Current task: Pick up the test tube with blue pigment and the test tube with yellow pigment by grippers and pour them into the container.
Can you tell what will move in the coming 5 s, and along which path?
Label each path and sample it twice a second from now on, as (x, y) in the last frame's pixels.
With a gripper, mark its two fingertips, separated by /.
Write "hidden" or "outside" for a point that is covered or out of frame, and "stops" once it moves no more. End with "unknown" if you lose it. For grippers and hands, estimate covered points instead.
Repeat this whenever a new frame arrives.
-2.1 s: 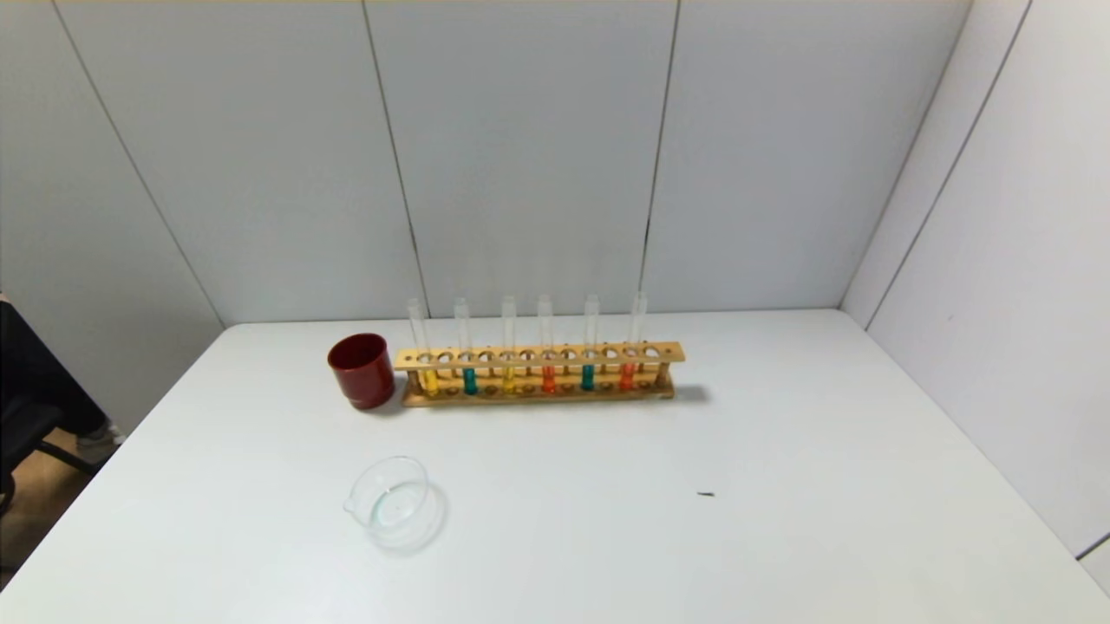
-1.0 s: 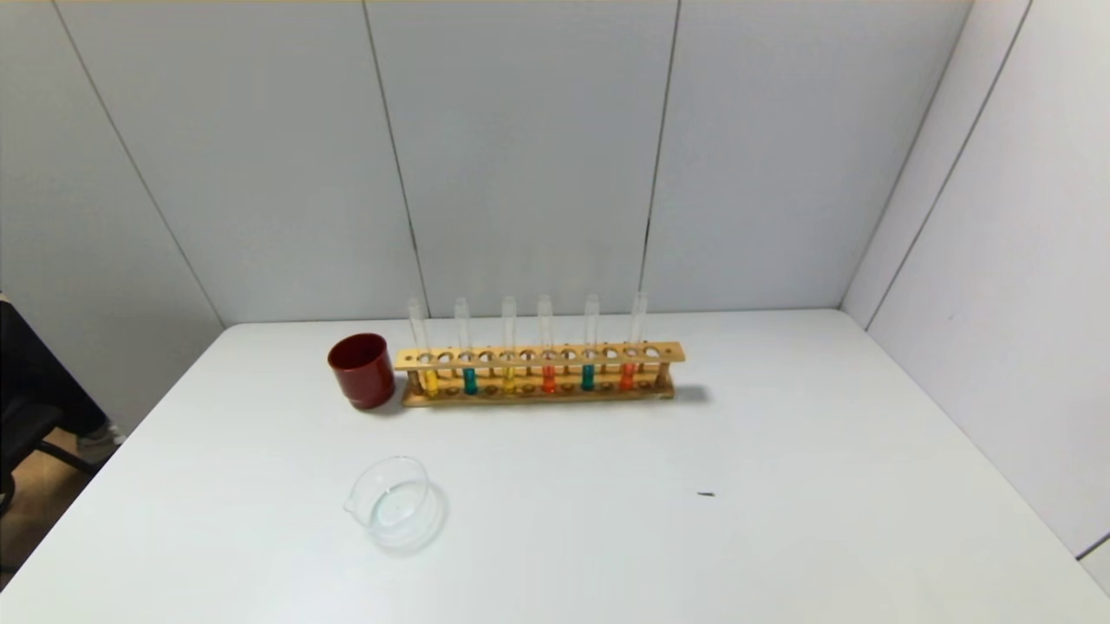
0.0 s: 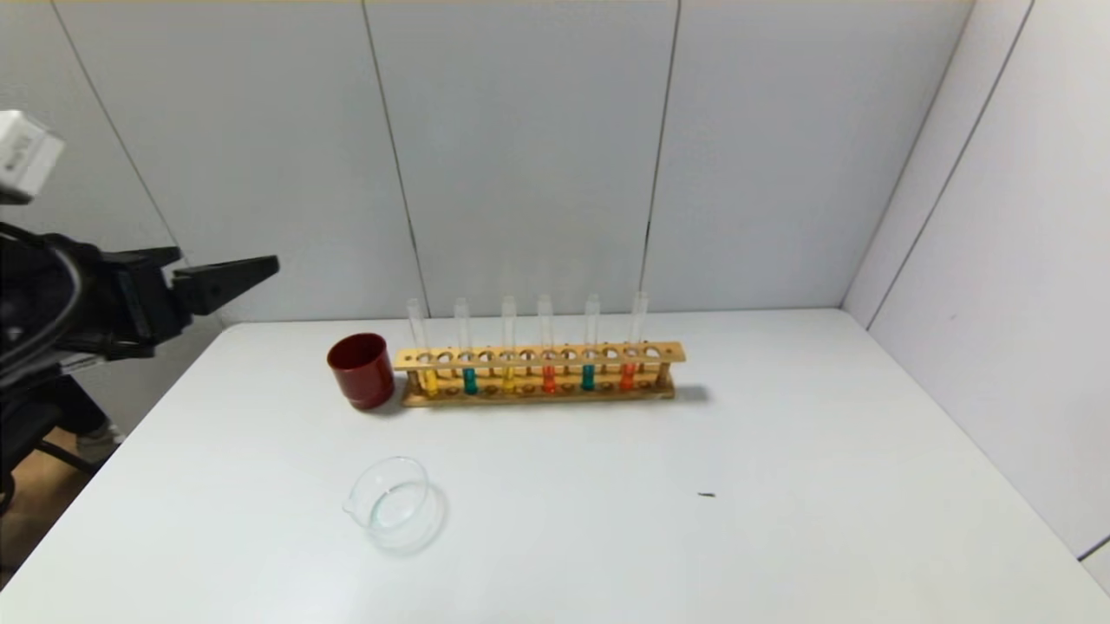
test tube with yellow pigment: (423, 347) (423, 347) (423, 347) (423, 347) (423, 347) (423, 347) (421, 345) (413, 322) (367, 276) (310, 286) (308, 343)
robot's left gripper: (193, 261)/(277, 266) (290, 286)/(357, 290) (331, 306)/(393, 312) (353, 315)/(412, 321) (371, 317)/(428, 323) (393, 321)/(438, 326) (424, 328)/(433, 329) (417, 305)/(426, 306) (367, 222)/(379, 224) (298, 276)/(311, 283) (323, 326)/(335, 336)

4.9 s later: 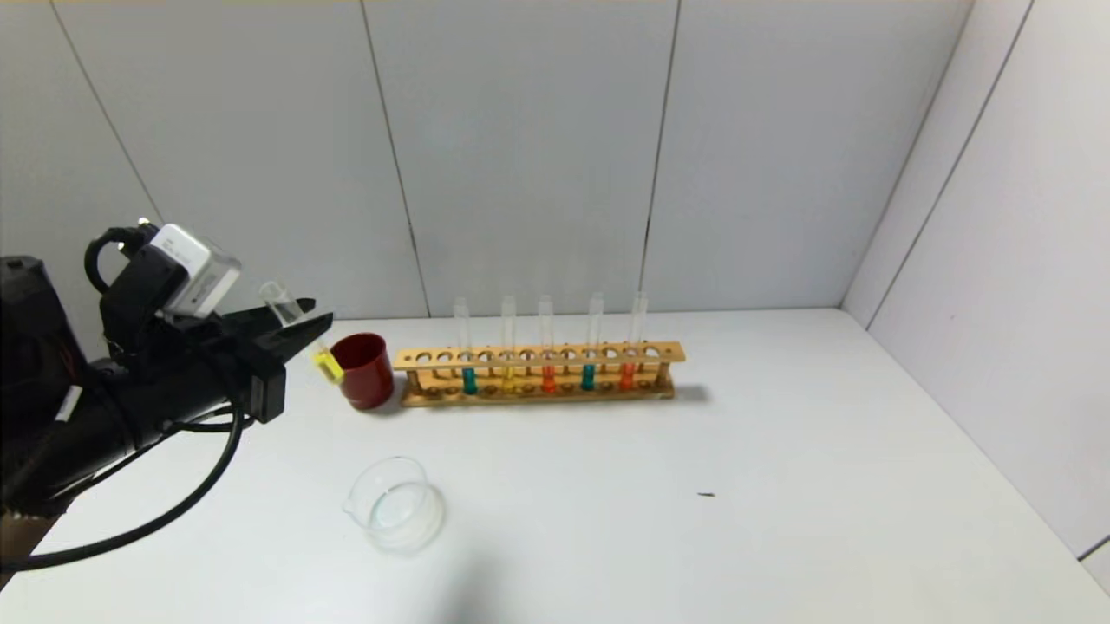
test tube with yellow pigment: (307, 335) (313, 398) (310, 413) (310, 422) (317, 430) (343, 407) (342, 403) (347, 398) (355, 393) (363, 388) (364, 390)
robot's left gripper: (316, 317)/(328, 326) (327, 384)/(337, 396) (330, 407)/(338, 420) (324, 419)/(330, 433) (338, 416)/(343, 430) (363, 400)/(367, 414) (363, 397)/(367, 411) (353, 397)/(357, 410) (373, 394)/(375, 406) (382, 392)/(383, 404) (383, 396)/(384, 407)

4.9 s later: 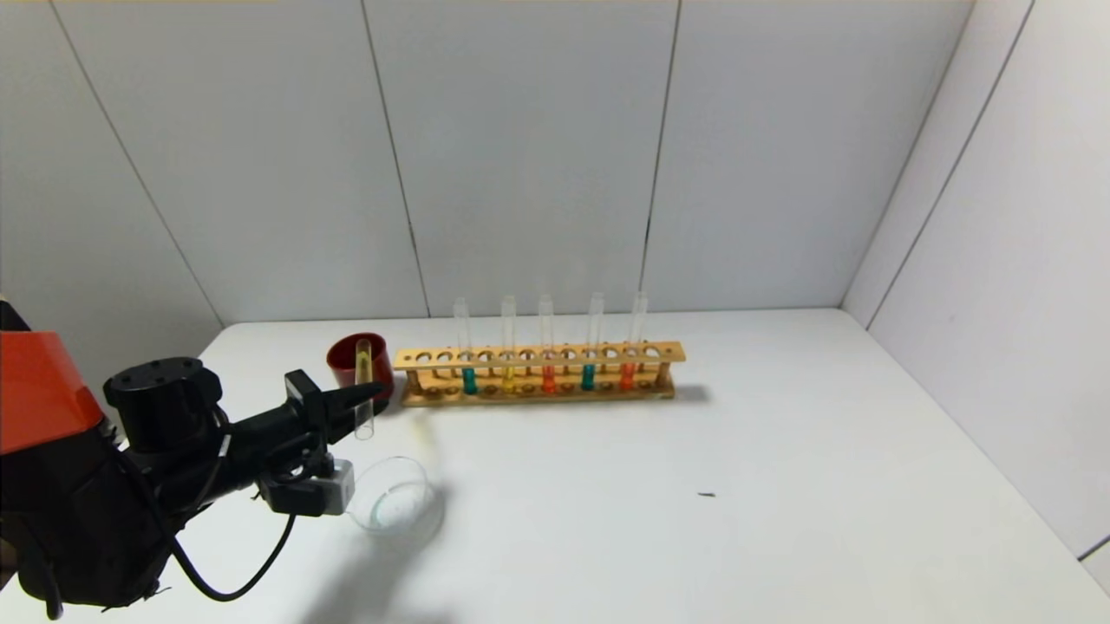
test tube with yellow pigment: (364, 390) (366, 390) (367, 391) (368, 391) (370, 391) (372, 386) (375, 372) (378, 358) (375, 349) (351, 339) (307, 308)
robot's left gripper: (383, 395)/(384, 407) (384, 397)/(384, 408) (386, 404)/(386, 415) (387, 401)/(386, 411) (390, 401)/(388, 410) (390, 401)/(389, 409) (393, 390)/(391, 397) (397, 378)/(394, 383) (400, 372)/(397, 377) (366, 336)/(366, 346) (291, 260)/(303, 270)

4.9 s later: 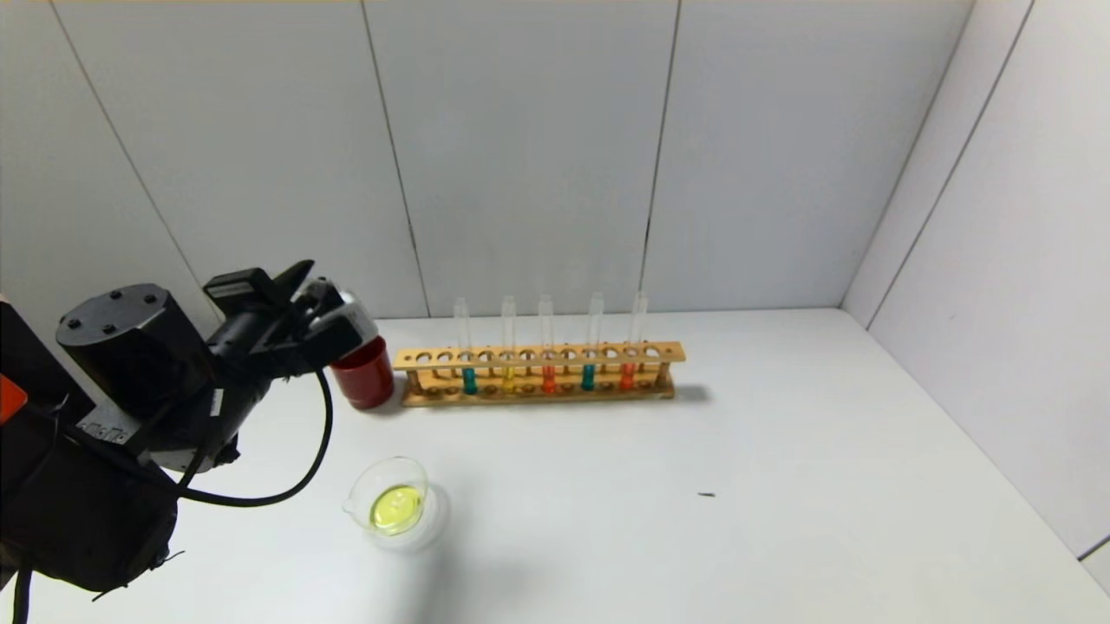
test tube with yellow pigment: (316, 310) (285, 302) (330, 307) (343, 324) (357, 350) (363, 360) stops
robot's left gripper: (311, 271)/(319, 283) (280, 266)/(296, 269) (329, 277)/(342, 278) (340, 295)/(353, 296) (355, 315)/(367, 316) (356, 319)/(368, 320) (339, 320)/(388, 325) (317, 290)/(388, 301) (336, 255)/(414, 273) (382, 301)/(454, 328) (413, 309)/(479, 332)

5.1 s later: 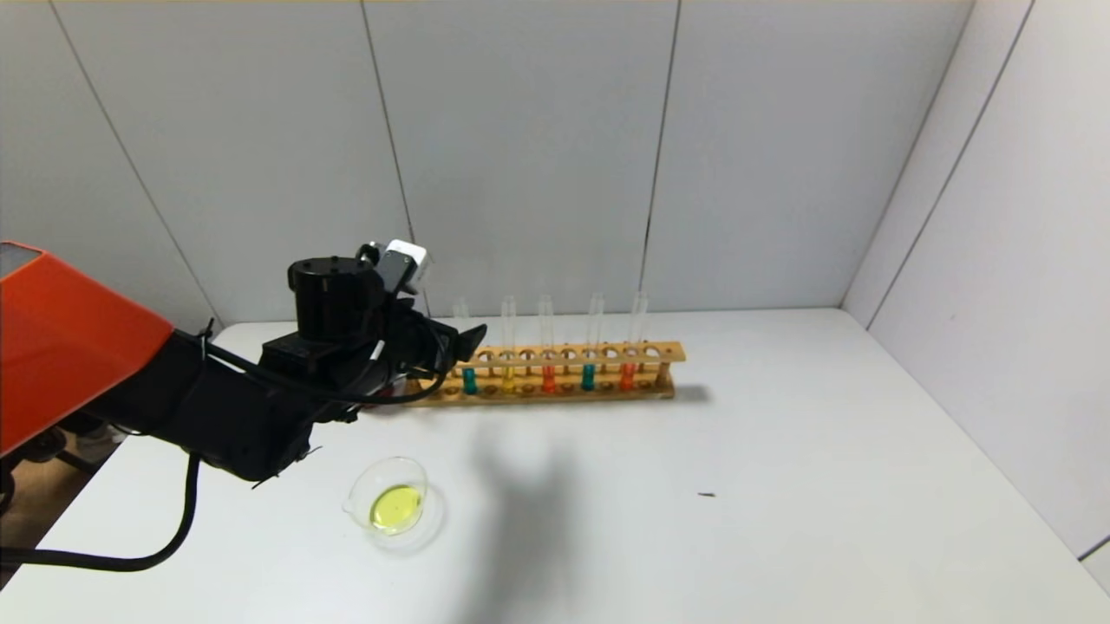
test tube with blue pigment: (465, 347) (465, 347) (465, 346) (462, 341) (445, 288) (429, 234) (380, 282) (345, 328) (312, 373) (312, 393) (313, 397)
robot's left gripper: (417, 307)/(482, 329) (433, 308)/(494, 324) (452, 315)/(483, 322) (464, 315)/(474, 317) (454, 266)/(465, 269) (432, 198)/(445, 201) (394, 242)/(407, 249) (315, 296)/(328, 307) (330, 373)/(339, 387) (347, 373)/(354, 388) (343, 387)/(346, 402)

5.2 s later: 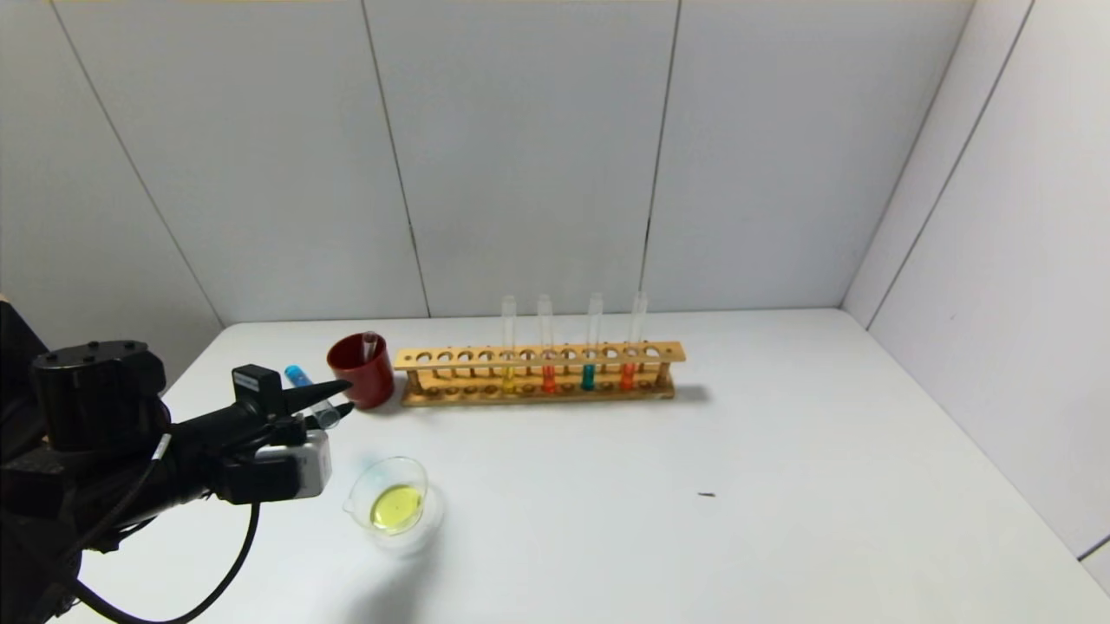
test tube with blue pigment: (312, 397) (318, 397) (324, 397) (337, 395) (344, 395) (350, 395) (361, 399) (362, 398) (359, 383) stops
robot's left gripper: (347, 395)/(349, 409) (347, 403)/(347, 417) (360, 403)/(358, 415) (373, 406)/(370, 418) (378, 413)/(375, 424) (381, 412)/(377, 422) (391, 418)/(387, 428) (393, 418)/(388, 427) (390, 406)/(385, 413) (381, 409)/(375, 416) (391, 415)/(385, 421)

